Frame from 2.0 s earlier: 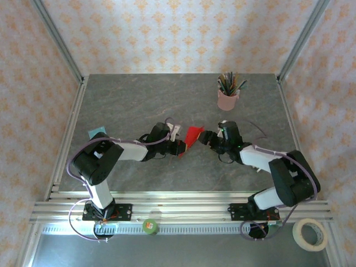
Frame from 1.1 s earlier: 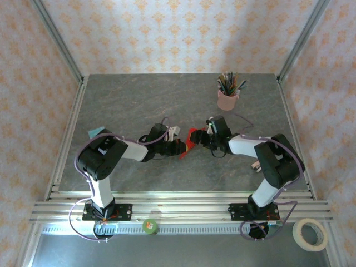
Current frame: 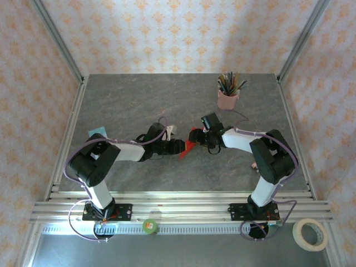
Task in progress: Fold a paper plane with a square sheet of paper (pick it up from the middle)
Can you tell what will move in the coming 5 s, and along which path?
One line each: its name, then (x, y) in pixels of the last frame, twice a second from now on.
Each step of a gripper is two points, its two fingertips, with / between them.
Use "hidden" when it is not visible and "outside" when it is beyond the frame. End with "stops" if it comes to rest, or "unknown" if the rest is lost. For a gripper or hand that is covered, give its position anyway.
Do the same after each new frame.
robot's right gripper: (191, 140)/(202, 143) (192, 140)/(202, 143) (192, 140)/(202, 143) (193, 140)/(202, 143) (193, 139)/(202, 142) (191, 139)/(197, 141) (187, 142)/(190, 143) (188, 140)/(190, 141) (188, 139)/(191, 140) (191, 141)/(193, 142) (190, 141)/(193, 142)

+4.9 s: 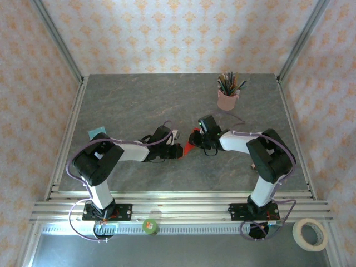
robot's left gripper: (182, 153)/(183, 153) (182, 153)/(183, 153) (182, 153)/(182, 153) (177, 141)/(180, 141) (187, 147)/(188, 147) (187, 149)/(187, 149) (185, 150)/(186, 150) (185, 150)/(185, 150) (176, 157)/(176, 157) (177, 148)/(177, 148) (182, 150)/(182, 150)

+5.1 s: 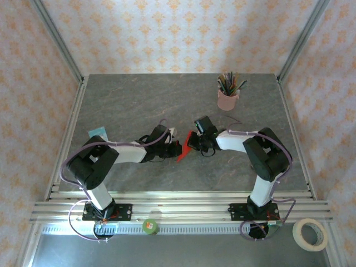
robot's left gripper: (182, 151)/(182, 151) (181, 153)/(181, 153) (181, 153)/(181, 153) (186, 144)/(187, 144) (186, 145)/(186, 145) (186, 146)/(186, 146) (186, 146)/(186, 146) (185, 146)/(186, 146) (186, 146)/(186, 146) (186, 146)/(186, 146) (192, 144)/(193, 144)
robot's right gripper: (189, 145)/(189, 145) (190, 142)/(190, 142) (193, 138)/(193, 138) (193, 138)/(193, 138) (192, 138)/(192, 138) (192, 142)/(192, 142) (194, 142)/(194, 142) (203, 132)/(203, 132) (204, 128)/(204, 128) (195, 140)/(195, 140) (195, 140)/(195, 140)

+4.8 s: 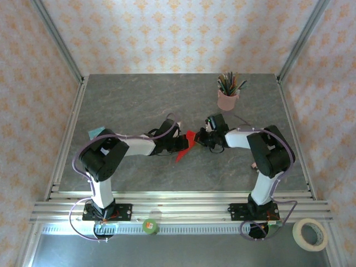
red folded paper: (189, 142) (187, 143) (187, 143) (187, 143) (188, 142) (189, 141) (189, 142) (188, 142) (188, 143) (186, 143) (181, 142)
robot's left gripper: (188, 145)/(188, 145) (193, 146)/(193, 146) (192, 147)/(192, 147) (180, 159)/(180, 159) (172, 161)/(174, 161) (142, 137)/(156, 133) (132, 139)/(148, 134) (132, 140)/(149, 135) (132, 141)/(149, 136) (132, 138)/(147, 131) (138, 133)/(150, 124)
robot's right gripper: (195, 140)/(195, 140) (195, 140)/(195, 140) (195, 140)/(195, 140) (194, 139)/(194, 139) (195, 137)/(195, 137) (193, 129)/(201, 131) (184, 139)/(195, 142) (187, 140)/(197, 142) (193, 142)/(196, 143) (192, 136)/(192, 136) (180, 132)/(180, 132)

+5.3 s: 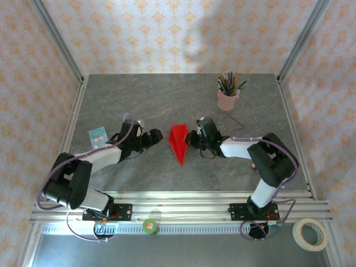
robot's left gripper: (150, 143)/(161, 136) (166, 145)/(174, 141) (172, 142)/(175, 141) (170, 137)/(170, 137) (169, 138)/(169, 138) (169, 139)/(170, 139) (170, 140)/(170, 139) (171, 140)/(171, 140) (171, 140)/(171, 140) (167, 139)/(170, 137) (158, 135)/(164, 131)
robot's right gripper: (185, 139)/(185, 139) (188, 141)/(188, 141) (188, 142)/(188, 142) (193, 138)/(193, 138) (193, 140)/(193, 140) (187, 138)/(191, 140) (178, 146)/(183, 148) (173, 148)/(180, 149) (178, 149)/(182, 149) stops

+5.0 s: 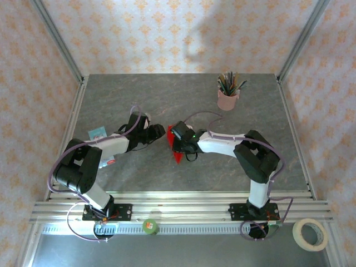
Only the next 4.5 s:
red folded paper: (177, 141) (177, 141) (180, 130) (182, 118) (185, 112) stops
robot's left gripper: (158, 135)/(164, 131) (157, 136)/(163, 131) (151, 136)/(158, 131) (134, 133)/(148, 125) (133, 138)/(148, 129) (134, 140)/(149, 132) (135, 142)/(150, 133) (134, 140)/(149, 131) (121, 121)/(136, 110) (96, 126)/(114, 114)
robot's right gripper: (176, 147)/(181, 148) (175, 149)/(180, 149) (181, 147)/(181, 147) (182, 123)/(182, 123) (185, 119)/(186, 119) (184, 121)/(188, 121) (183, 120)/(190, 119) (184, 117)/(191, 117) (184, 99)/(196, 100) (234, 105)/(254, 114)

